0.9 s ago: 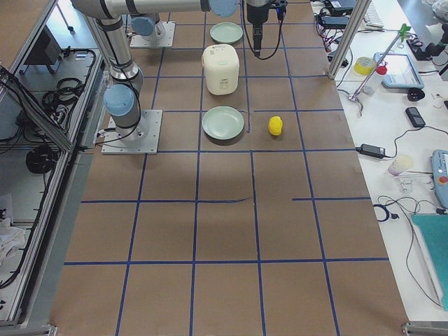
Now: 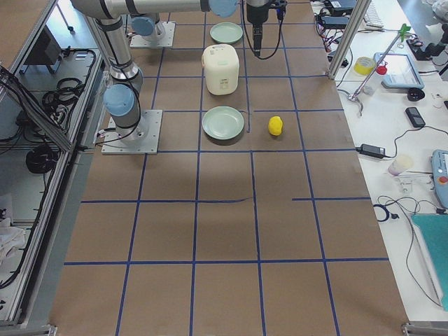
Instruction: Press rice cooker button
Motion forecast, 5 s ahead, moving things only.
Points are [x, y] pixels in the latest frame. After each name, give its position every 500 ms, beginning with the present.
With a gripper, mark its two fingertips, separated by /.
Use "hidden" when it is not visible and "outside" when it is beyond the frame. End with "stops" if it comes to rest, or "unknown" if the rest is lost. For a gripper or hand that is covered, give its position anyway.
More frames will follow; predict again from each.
cream rice cooker: [221, 69] [221, 69] [221, 69] [221, 69] [221, 69] [221, 69] [221, 69] [221, 69] [220, 66] [220, 62] [220, 57]
black robot gripper: [257, 56]/[258, 55] [255, 55]/[256, 54] [252, 55]/[253, 53] [242, 56]/[243, 54] [232, 56]/[232, 55] [226, 59]/[227, 58] [223, 63]/[223, 61] [224, 63]/[224, 62] [231, 61]/[231, 59] [241, 59]/[242, 58] [252, 57]/[253, 56]

